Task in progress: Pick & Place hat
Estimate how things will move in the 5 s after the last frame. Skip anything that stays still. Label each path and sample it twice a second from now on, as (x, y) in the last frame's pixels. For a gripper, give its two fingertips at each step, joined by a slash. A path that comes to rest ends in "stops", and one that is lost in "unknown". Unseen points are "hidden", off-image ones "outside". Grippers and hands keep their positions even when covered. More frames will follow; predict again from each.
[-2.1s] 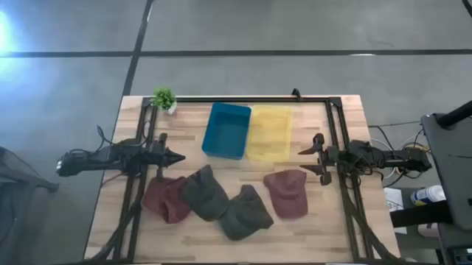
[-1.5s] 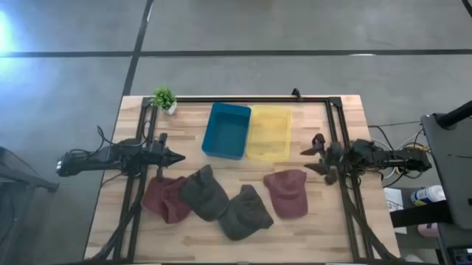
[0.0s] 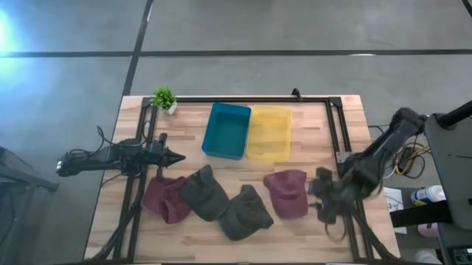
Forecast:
maroon baseball cap: (287, 192) (287, 192) (287, 192) (286, 189) (284, 183) (286, 188) (299, 197) (301, 205) (301, 194) (296, 195) (284, 177)
robot's left gripper: (186, 159)/(186, 159) (186, 159)/(186, 159) (186, 159)/(186, 159) (186, 159)/(186, 159) (186, 159)/(186, 159) (186, 159)/(186, 159) (186, 159)/(186, 159) (186, 159)/(186, 159) (186, 158)/(186, 158) (174, 129)/(174, 129) (203, 142)/(203, 142)
robot's right gripper: (308, 207)/(308, 196) (300, 225)/(301, 213) (295, 223)/(296, 213) (292, 206)/(294, 199) (284, 197)/(286, 191) (294, 194)/(294, 194) (325, 180)/(325, 180) (322, 188)/(322, 188) (319, 185)/(319, 184) (317, 186)/(317, 186) (309, 167)/(309, 167)

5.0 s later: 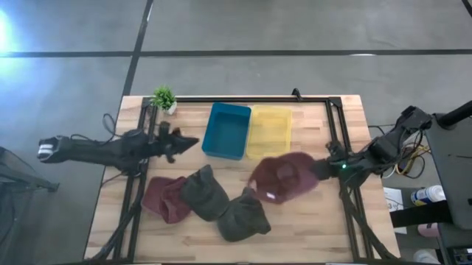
maroon baseball cap: (284, 177) (281, 150) (280, 150) (280, 157) (278, 158) (273, 162) (269, 166) (265, 168) (263, 161) (258, 151) (256, 152)
robot's left gripper: (203, 142)/(203, 142) (230, 152)/(230, 152) (256, 155)/(256, 155) (276, 159)/(276, 159) (266, 150)/(266, 150) (243, 150)/(243, 150) (228, 153)/(228, 153) (253, 157)/(253, 157) (261, 142)/(261, 142) (253, 148)/(253, 148) (222, 140)/(222, 140)
robot's right gripper: (309, 167)/(309, 167) (313, 144)/(314, 144) (307, 149)/(307, 149) (294, 155)/(295, 155) (295, 154)/(295, 154) (296, 152)/(296, 152) (295, 161)/(295, 160) (289, 159)/(289, 158) (278, 153)/(279, 152) (274, 150)/(275, 150) (284, 153)/(284, 153)

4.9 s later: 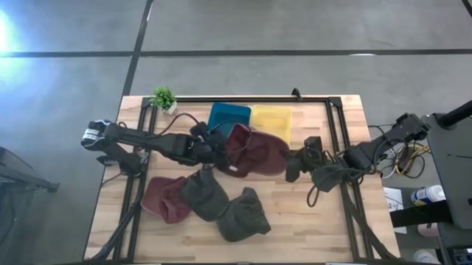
maroon baseball cap: (255, 152) (261, 152) (263, 153) (264, 153) (255, 154) (238, 155) (222, 156) (224, 166) (231, 178) (238, 190) (240, 188)
robot's left gripper: (224, 140)/(224, 140) (246, 157)/(246, 157) (211, 128)/(211, 128) (234, 128)/(236, 130) (256, 143)/(256, 144) (249, 130)/(251, 132) (229, 122)/(232, 124) (236, 133)/(237, 135) (247, 140)/(248, 142) (253, 143)/(253, 146) (253, 142)/(253, 145)
robot's right gripper: (281, 151)/(281, 151) (290, 148)/(290, 148) (292, 148)/(292, 147) (294, 148)/(294, 148) (307, 151)/(307, 151) (306, 151)/(307, 149) (304, 151)/(305, 147) (276, 157)/(281, 146) (250, 172)/(251, 158) (243, 179)/(243, 165) (244, 174)/(244, 173)

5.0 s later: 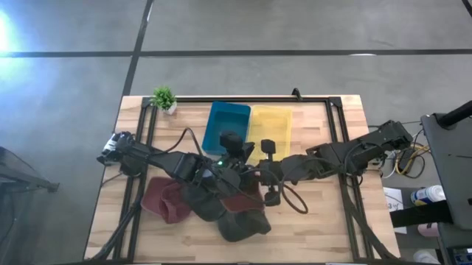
maroon baseball cap: (240, 188) (246, 174) (248, 174) (251, 169) (260, 166) (239, 169) (245, 178) (243, 187) (246, 194) (243, 192) (249, 191)
robot's left gripper: (253, 142)/(253, 145) (251, 129)/(252, 132) (252, 123)/(252, 126) (254, 113)/(255, 116) (266, 104)/(266, 107) (265, 120)/(266, 123) (265, 122)/(266, 127) (266, 134)/(267, 140) (267, 144)/(267, 149) (266, 150)/(267, 155) (264, 151)/(264, 156)
robot's right gripper: (244, 174)/(244, 173) (248, 169)/(248, 169) (250, 168)/(250, 168) (252, 166)/(252, 166) (266, 149)/(266, 148) (275, 132)/(275, 132) (265, 160)/(266, 158) (263, 170)/(264, 159) (256, 181)/(255, 170) (253, 183)/(252, 177) (257, 181)/(257, 181)

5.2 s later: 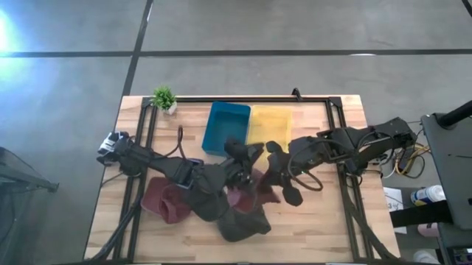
maroon baseball cap: (251, 191) (281, 180) (297, 199) (298, 230) (294, 224) (295, 219) (295, 219) (294, 219) (294, 219) (290, 217) (286, 216)
robot's left gripper: (262, 142)/(262, 147) (252, 131)/(253, 136) (256, 149)/(259, 156) (267, 185)/(268, 192) (269, 196)/(270, 202) (276, 205)/(276, 212) (276, 232)/(274, 238) (267, 234)/(263, 240) (255, 225)/(252, 231) (252, 221)/(249, 226) (264, 205)/(261, 211)
robot's right gripper: (259, 185)/(259, 185) (287, 169)/(287, 169) (307, 203)/(307, 203) (284, 207)/(284, 207) (280, 203)/(280, 192) (307, 220)/(308, 205) (303, 257)/(304, 242) (294, 258)/(298, 244) (292, 251)/(297, 238) (292, 238)/(292, 237) (291, 230)/(291, 230)

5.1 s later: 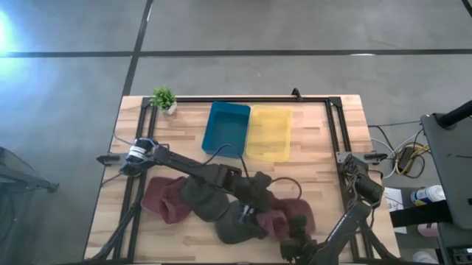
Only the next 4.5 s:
maroon baseball cap: (285, 216) (283, 212) (283, 212) (285, 210) (289, 207) (285, 202) (277, 199) (280, 204) (282, 204) (285, 207)
robot's left gripper: (269, 207)/(266, 213) (275, 205)/(272, 211) (254, 207)/(252, 213) (268, 228)/(264, 234) (248, 247)/(245, 249) (275, 208)/(273, 212) (258, 200)/(256, 204) (255, 197)/(254, 201) (240, 201)/(238, 205) (264, 215)/(263, 219)
robot's right gripper: (290, 229)/(290, 229) (286, 225)/(286, 225) (288, 223)/(288, 223) (288, 225)/(288, 225) (290, 215)/(290, 215) (288, 212)/(288, 212) (279, 204)/(279, 204) (288, 215)/(288, 215) (292, 217)/(292, 217) (290, 220)/(290, 219)

